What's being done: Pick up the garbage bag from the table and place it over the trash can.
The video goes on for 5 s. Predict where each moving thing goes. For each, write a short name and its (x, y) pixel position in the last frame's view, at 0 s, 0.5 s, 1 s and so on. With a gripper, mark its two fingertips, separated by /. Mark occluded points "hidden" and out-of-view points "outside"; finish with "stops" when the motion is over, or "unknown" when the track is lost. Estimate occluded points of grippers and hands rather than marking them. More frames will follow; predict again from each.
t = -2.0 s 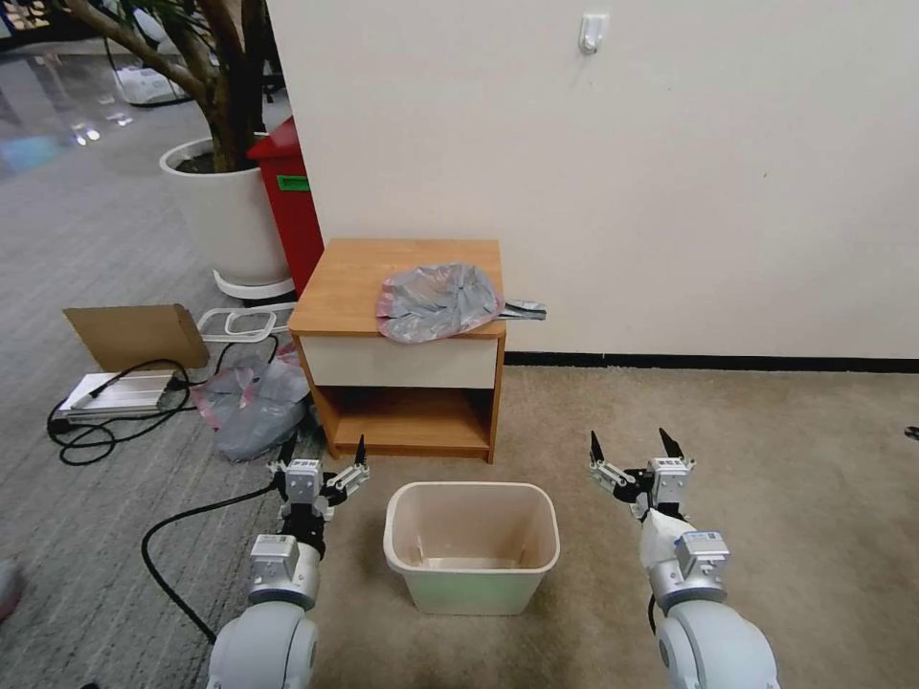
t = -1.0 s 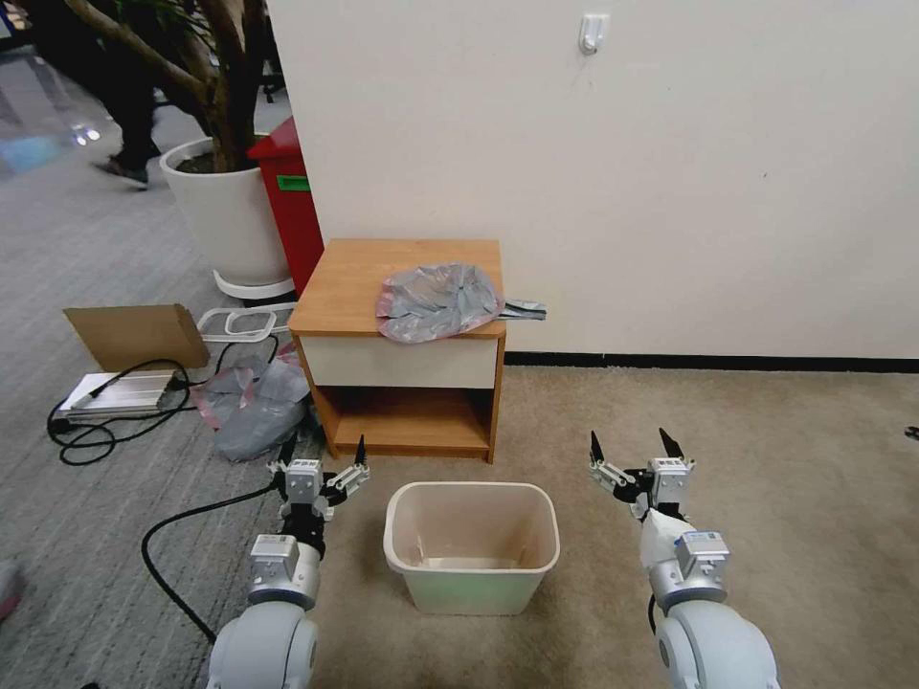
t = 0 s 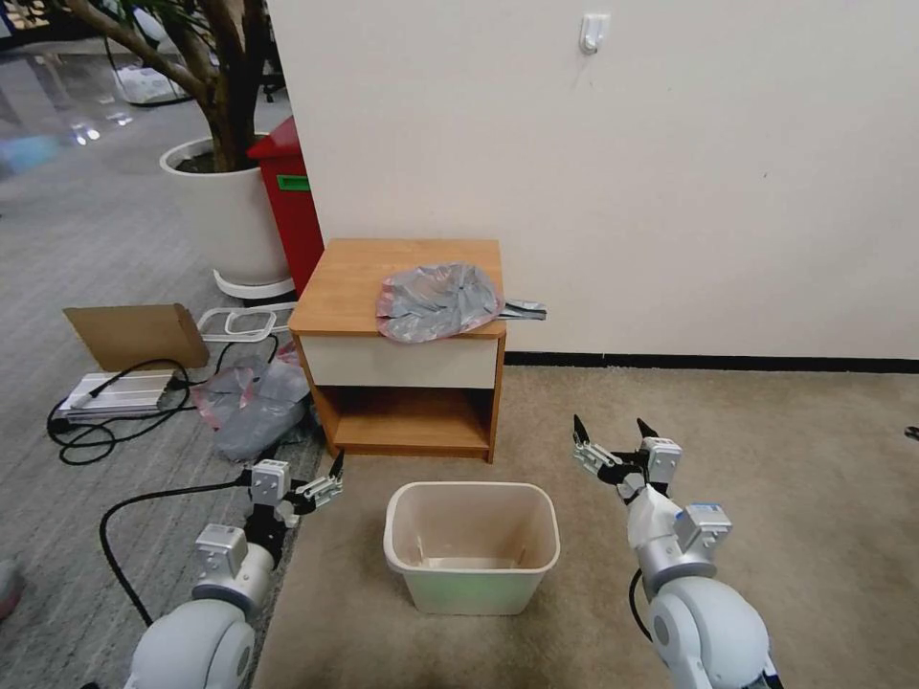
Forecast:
gray garbage bag with pink edge: (444, 301) (444, 301) (444, 301) (444, 301) (445, 300) (444, 300) (443, 301) (434, 315) (412, 439) (393, 547) (372, 548)
robot's left gripper: (281, 441)/(344, 449) (287, 438)/(349, 448) (289, 448)/(352, 457) (290, 454)/(353, 462) (292, 455)/(355, 464) (293, 455)/(356, 464) (292, 456)/(355, 465) (282, 448)/(346, 454) (202, 423)/(270, 417) (220, 436)/(286, 430) (235, 444)/(301, 442)
robot's right gripper: (638, 422)/(577, 418) (584, 375)/(548, 352) (545, 346)/(523, 313) (542, 333)/(521, 299) (533, 315)/(516, 281) (530, 307)/(520, 289) (525, 297)/(525, 297) (515, 315)/(515, 315) (502, 406)/(502, 406) (489, 503)/(489, 503) (471, 509)/(470, 509)

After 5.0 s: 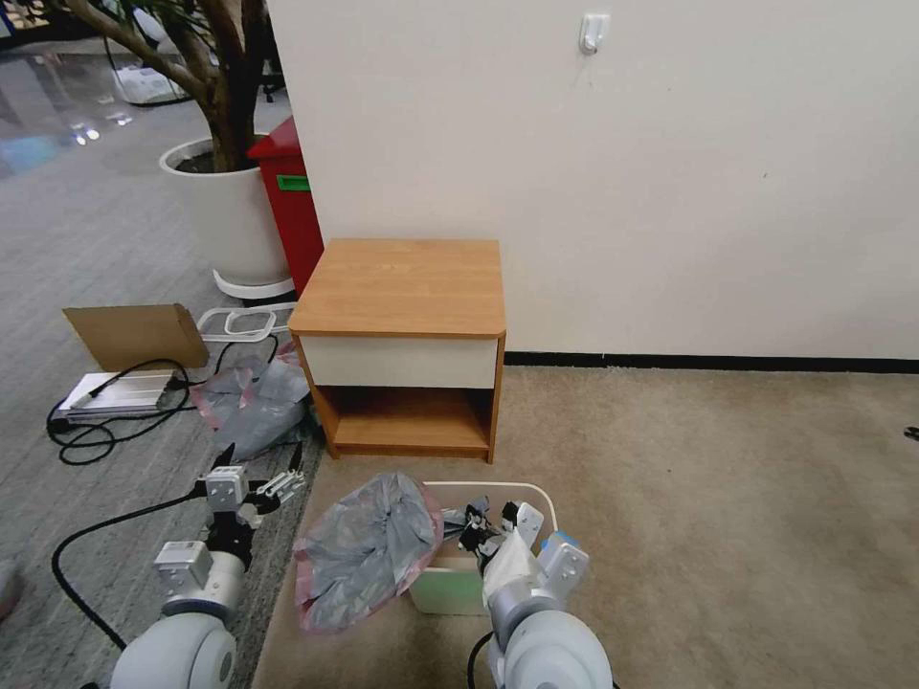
gray garbage bag with pink edge: (372, 548) (382, 534) (385, 531) (392, 533) (398, 533) (400, 534) stops
robot's left gripper: (235, 444)/(301, 442) (238, 446)/(304, 445) (247, 449)/(312, 449) (253, 451)/(318, 452) (318, 425)/(373, 423) (403, 468)/(456, 468) (375, 489)/(423, 485) (361, 507)/(416, 500) (376, 509)/(422, 503) (378, 514)/(407, 510) (394, 518)/(403, 517)
robot's right gripper: (471, 509)/(470, 509) (481, 506)/(481, 505) (493, 512)/(476, 502) (513, 523)/(467, 500) (528, 503)/(475, 477) (585, 465)/(536, 429) (639, 474)/(590, 431) (718, 471)/(675, 414) (777, 481)/(738, 415) stops

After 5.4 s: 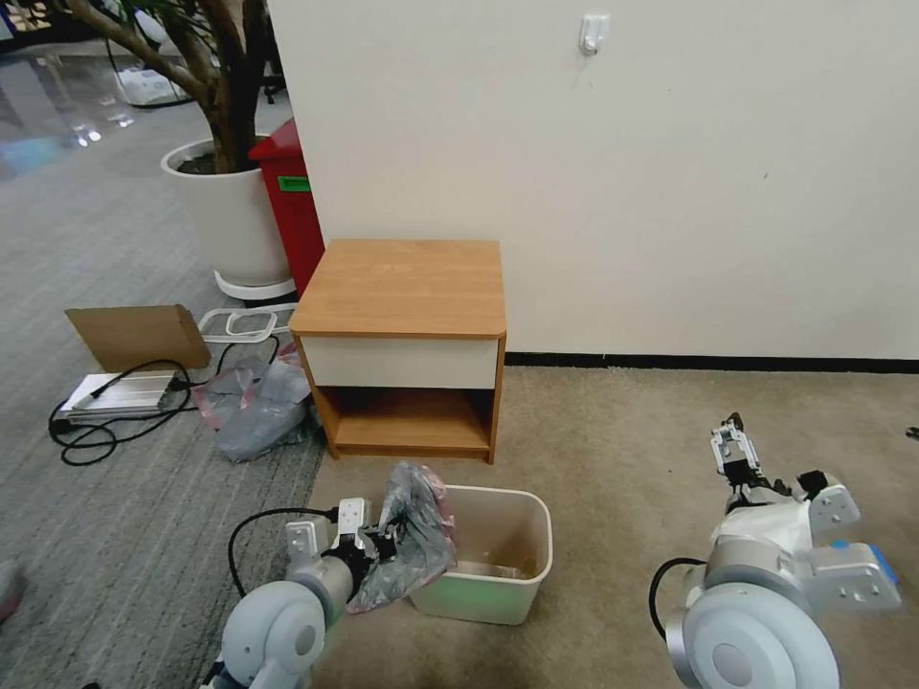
gray garbage bag with pink edge: (404, 540) (404, 508) (406, 495) (409, 494) (410, 493) (407, 492) (410, 486) (416, 478) (422, 470) (425, 466) (415, 454)
pale green trash can: (468, 551) (465, 504) (472, 498) (472, 499) (472, 499) (470, 497) (467, 494) (463, 490) (459, 486) (453, 479) (436, 462)
robot's left gripper: (400, 523)/(403, 523) (396, 476)/(399, 476) (402, 457)/(405, 457) (404, 455)/(407, 456) (405, 455)/(408, 455) (399, 451)/(402, 452) (395, 451)/(398, 451) (401, 455)/(404, 456) (389, 440)/(392, 441) (384, 436)/(387, 437) (362, 427)/(365, 427)
robot's right gripper: (778, 481)/(736, 416) (664, 438)/(607, 405) (478, 480)/(421, 493) (464, 470)/(411, 476) (458, 464)/(417, 467) (444, 462)/(433, 463) (430, 458)/(430, 458) (457, 413)/(456, 413) (498, 411)/(498, 411) (530, 411)/(518, 414) (561, 406)/(518, 414)

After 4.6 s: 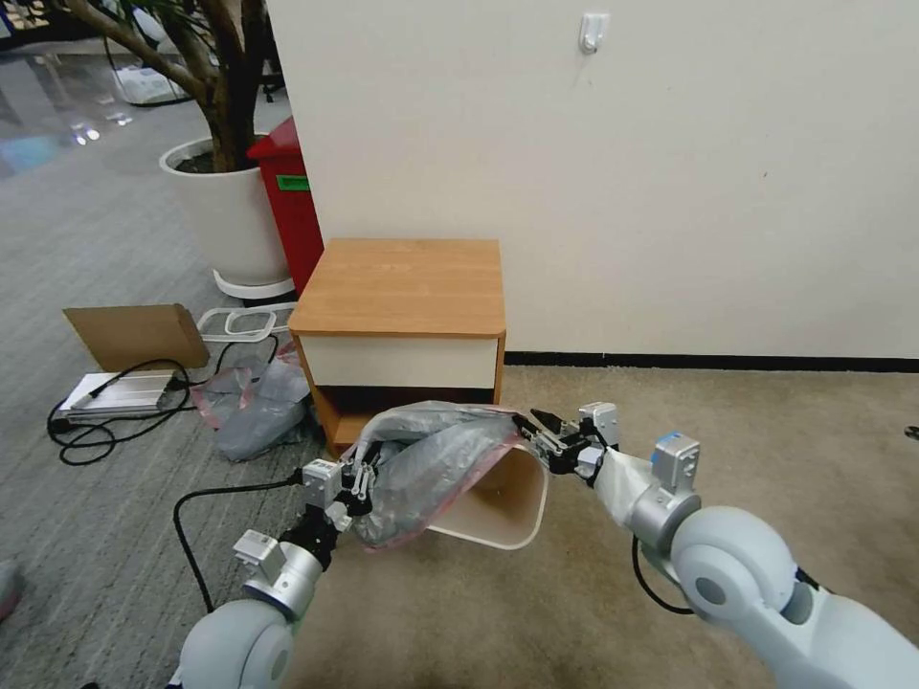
gray garbage bag with pink edge: (425, 465) (412, 451) (419, 454) (435, 462) (434, 461) (433, 460) (429, 458) (415, 451) (409, 446) (410, 446) (418, 451)
pale green trash can: (452, 478) (432, 458) (443, 464) (459, 475) (457, 473) (454, 471) (448, 465) (426, 441) (414, 432) (412, 432) (422, 440)
robot's left gripper: (382, 434)/(385, 435) (360, 426)/(363, 426) (371, 429)/(375, 429) (389, 438)/(392, 439) (391, 440)/(394, 440) (387, 438)/(390, 438) (374, 430)/(378, 430) (352, 418)/(355, 418) (341, 411)/(344, 411) (337, 411)/(340, 411) (350, 417)/(353, 416)
robot's right gripper: (533, 413)/(517, 417) (554, 415)/(508, 418) (493, 474)/(442, 475) (477, 471)/(427, 471) (454, 468)/(416, 467) (437, 462)/(429, 462) (441, 462)/(440, 462) (459, 468)/(458, 468) (471, 457)/(470, 457) (501, 460)/(468, 475) (534, 420)/(475, 441)

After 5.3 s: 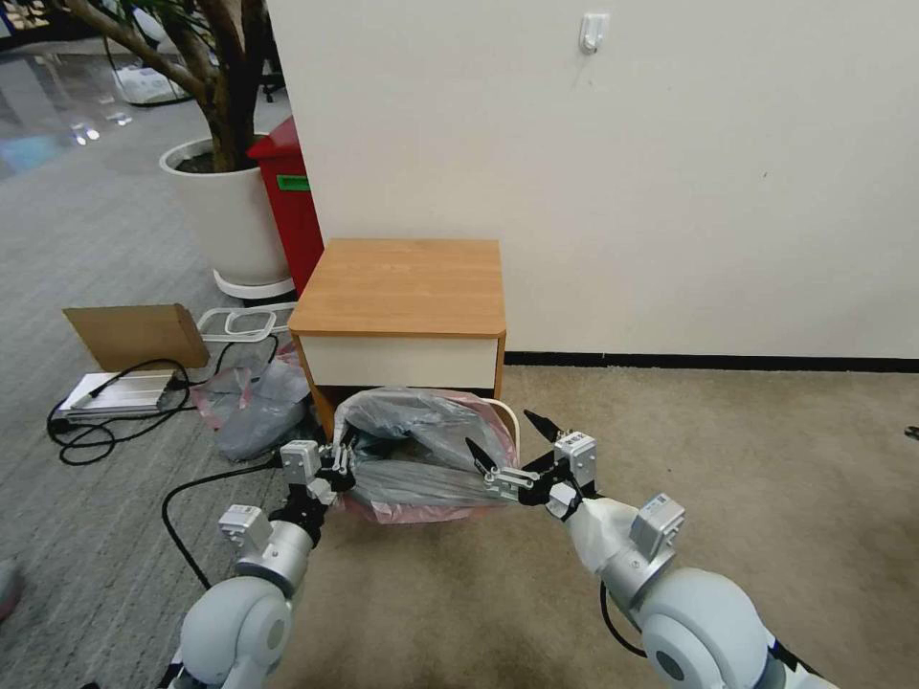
gray garbage bag with pink edge: (424, 454) (429, 456) (434, 459) (438, 462) (440, 463) (439, 462) (432, 457) (425, 451) (431, 447) stops
pale green trash can: (428, 445) (434, 449) (438, 455) (444, 459) (446, 460) (447, 459) (441, 453) (435, 446) stops
robot's left gripper: (356, 419)/(359, 419) (362, 418)/(365, 418) (366, 419)/(369, 419) (371, 419)/(374, 419) (372, 418)/(375, 419) (374, 417)/(377, 417) (370, 415)/(373, 415) stops
robot's right gripper: (526, 414)/(470, 442) (520, 428)/(466, 460) (517, 437)/(464, 468) (512, 443)/(459, 465) (501, 451)/(451, 466) (502, 452)/(457, 466) (490, 450)/(472, 455) (485, 447)/(485, 447) (495, 421)/(494, 421) (515, 410)/(515, 410) (539, 406)/(538, 406)

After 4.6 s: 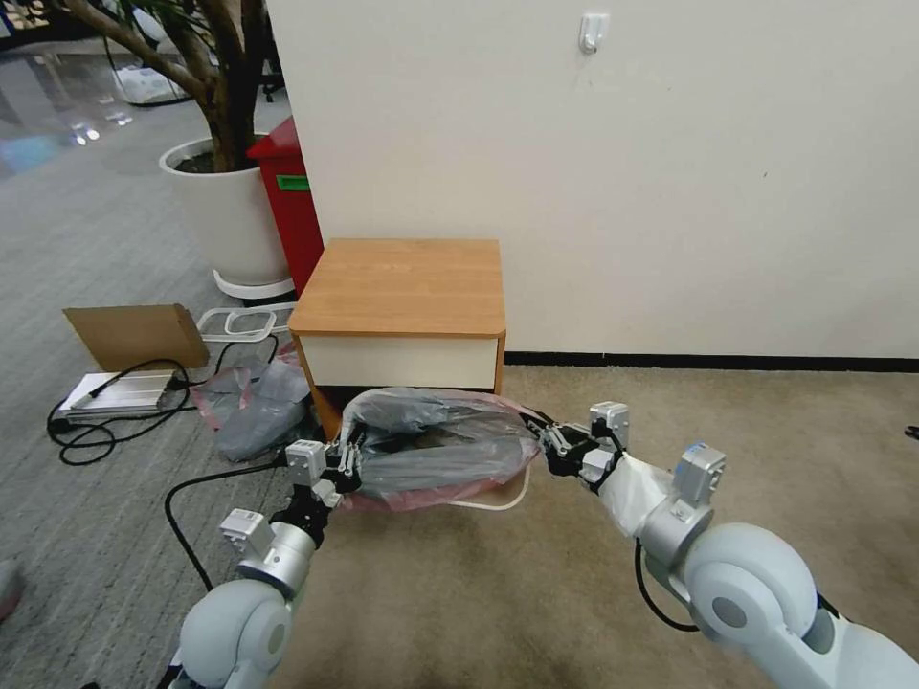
pale green trash can: (437, 448) (437, 446) (437, 444) (434, 438) (431, 428) (431, 431) (442, 438) (446, 439) (450, 439) stops
robot's left gripper: (364, 415)/(367, 415) (367, 412)/(370, 412) (366, 406)/(369, 405) (363, 410)/(366, 409) (360, 422)/(363, 421) (361, 424)/(363, 423) (369, 419)/(372, 418) (369, 414)/(372, 414) (375, 418)/(377, 417) stops
robot's right gripper: (520, 409)/(520, 409) (540, 410)/(540, 410) (539, 432)/(530, 436) (553, 433)/(527, 446) (615, 408)/(556, 417) (546, 444)/(496, 432) (500, 457)/(449, 453) (505, 470)/(454, 464) (502, 461)/(454, 450) (489, 446)/(452, 434) (480, 440)/(467, 436)

